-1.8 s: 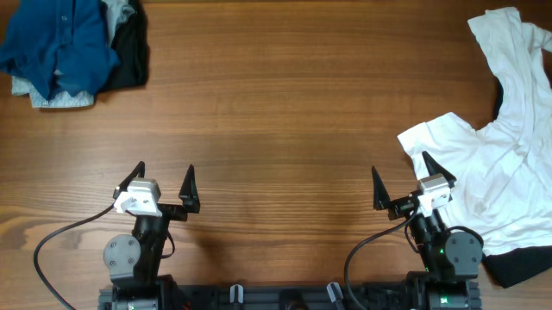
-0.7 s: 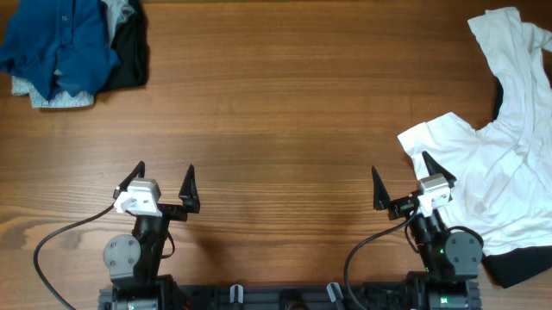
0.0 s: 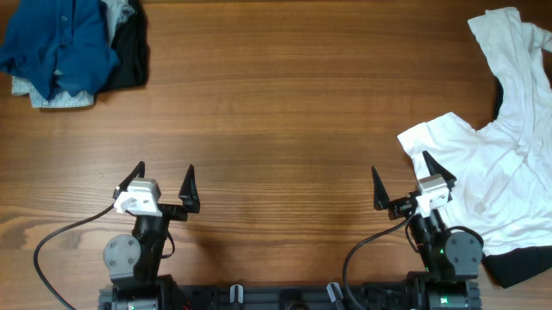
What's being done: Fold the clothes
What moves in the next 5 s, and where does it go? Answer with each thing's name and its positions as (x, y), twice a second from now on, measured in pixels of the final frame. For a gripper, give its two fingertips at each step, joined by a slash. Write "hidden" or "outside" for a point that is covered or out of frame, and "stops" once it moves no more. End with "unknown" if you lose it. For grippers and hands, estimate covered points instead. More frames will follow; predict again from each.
robot's left gripper: (143, 163)/(188, 166) (143, 163)/(188, 166) (143, 163)/(188, 166) (129, 132)/(178, 133) (151, 122)/(190, 116) (162, 130)/(198, 123) (163, 131)/(198, 122) (163, 131)/(198, 122) (162, 126)/(197, 117) stops
robot's right gripper: (376, 169)/(423, 155) (381, 166)/(430, 154) (382, 165)/(432, 151) (386, 126)/(437, 108) (359, 109)/(396, 99) (382, 125)/(417, 133) (408, 136)/(437, 148) (413, 139)/(429, 147) (421, 128)/(421, 128) (423, 122)/(424, 123) (387, 120)/(406, 124)

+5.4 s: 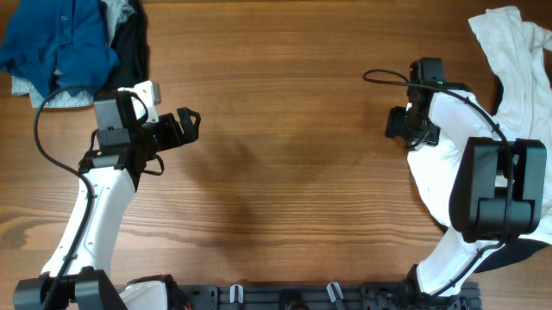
white t-shirt: (499, 155) (499, 155) (499, 154) (498, 154) (498, 152) (496, 125) (431, 108) (343, 118) (332, 126) (321, 134) (321, 134)
robot's left gripper: (162, 126)/(197, 117) (162, 126)/(197, 117) (161, 124)/(196, 115) (161, 124)/(196, 115) (161, 124)/(196, 115) (161, 124)/(196, 115) (126, 135)/(159, 118) (98, 150)/(129, 127) (99, 152)/(130, 128) (136, 139)/(171, 124) (148, 133)/(184, 122)
robot's right gripper: (394, 133)/(421, 139) (403, 116)/(431, 124) (413, 114)/(439, 120) (428, 123)/(432, 124) (432, 120)/(432, 120) (419, 83)/(419, 83) (282, 75)/(282, 75) (166, 134)/(171, 131) (235, 92)/(274, 85) (433, 92)/(469, 120) (488, 144)/(506, 182)

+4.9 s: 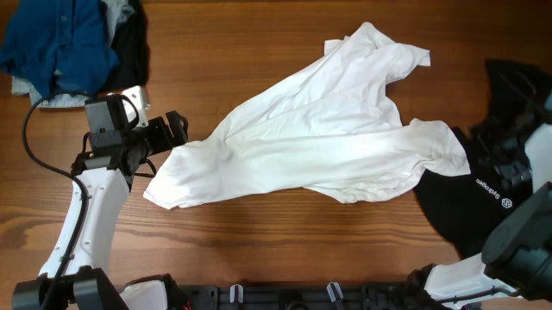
white t-shirt: (321, 134) (321, 134) (321, 134) (321, 134) (321, 134) (321, 134) (321, 134) (321, 131) (317, 122) (313, 119) (315, 124)
black shirt with white logo: (502, 174) (502, 173) (506, 161) (514, 142) (516, 136) (516, 136) (516, 136) (515, 136) (512, 137) stops
robot's left gripper: (149, 133)/(185, 122) (148, 133)/(184, 122) (148, 133)/(184, 122) (147, 131)/(184, 120) (147, 133)/(184, 121) (158, 148)/(185, 141) (168, 149)/(182, 147) (175, 144)/(175, 144) (152, 69)/(152, 69) (146, 3)/(146, 3) (171, 75)/(199, 70)
robot's right gripper: (478, 139)/(499, 176) (494, 148)/(507, 186) (518, 131)/(530, 165) (533, 111)/(550, 143) (529, 71)/outside (451, 41)/(483, 65) (440, 39)/(472, 61) (440, 40)/(471, 62) (423, 47)/(453, 66) (398, 47)/(429, 63) (398, 51)/(431, 68)

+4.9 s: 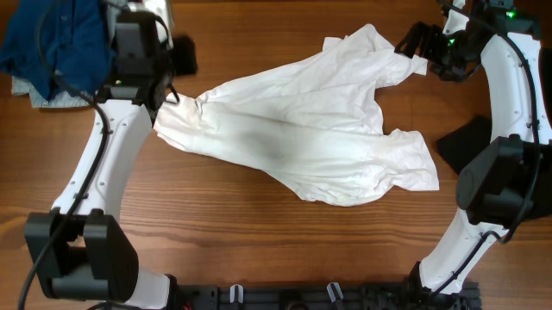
white t-shirt: (315, 124) (315, 124) (315, 124) (314, 120) (313, 115) (312, 111) stops
robot's left gripper: (174, 48)/(192, 45) (144, 107)/(182, 96) (147, 126)/(168, 115) (160, 118)/(160, 118) (168, 55)/(168, 55) (181, 4)/outside (185, 107)/(220, 102) (205, 122)/(225, 119) (210, 97)/(229, 94) (216, 105)/(226, 103) (219, 88)/(222, 87)

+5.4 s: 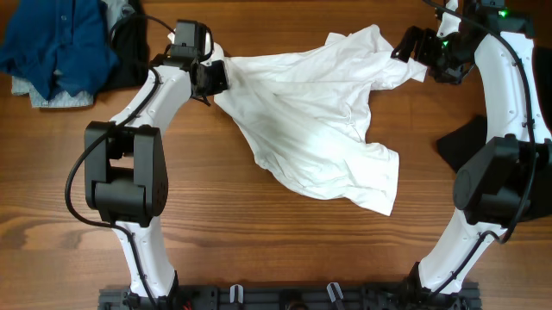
white t-shirt: (308, 111) (308, 111) (308, 111) (308, 111) (309, 111) (310, 111) (310, 111) (310, 111) (302, 111) (289, 110) (285, 110)
robot's left gripper: (216, 83)/(221, 82) (196, 82)/(214, 77) (205, 82)/(208, 81) (209, 64)/(210, 64) (257, 48)/(286, 46) (205, 86)/(241, 79) (206, 96)/(228, 90) (211, 91)/(226, 87) (226, 92)/(226, 92) (163, 73)/(164, 72) (156, 103)/(196, 101)

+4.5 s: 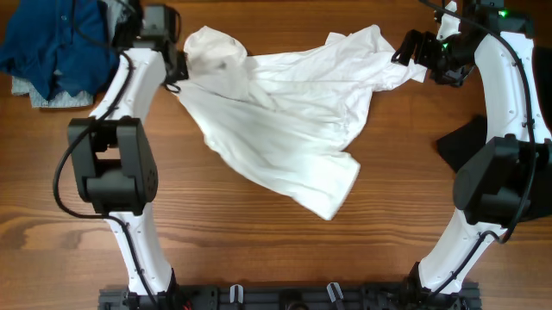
white t-shirt: (289, 110) (285, 110) (284, 109) (279, 107) (264, 108) (247, 110) stops
robot's left gripper: (163, 73)/(164, 72) (156, 103)/(196, 101) (186, 156)/(220, 146) (197, 147)/(197, 147) (119, 151)/(125, 148) (110, 150)/(149, 128) (184, 143)/(229, 136) (203, 207)/(243, 193) (209, 221)/(234, 207) (222, 207)/(223, 206) (224, 207)/(224, 207)
robot's right gripper: (394, 60)/(430, 75) (394, 59)/(430, 74) (395, 59)/(430, 73) (395, 59)/(430, 73) (395, 59)/(430, 73) (398, 65)/(435, 82) (440, 75)/(485, 100) (442, 63)/(483, 88) (430, 76)/(468, 101) (420, 91)/(456, 115) (395, 113)/(421, 127)

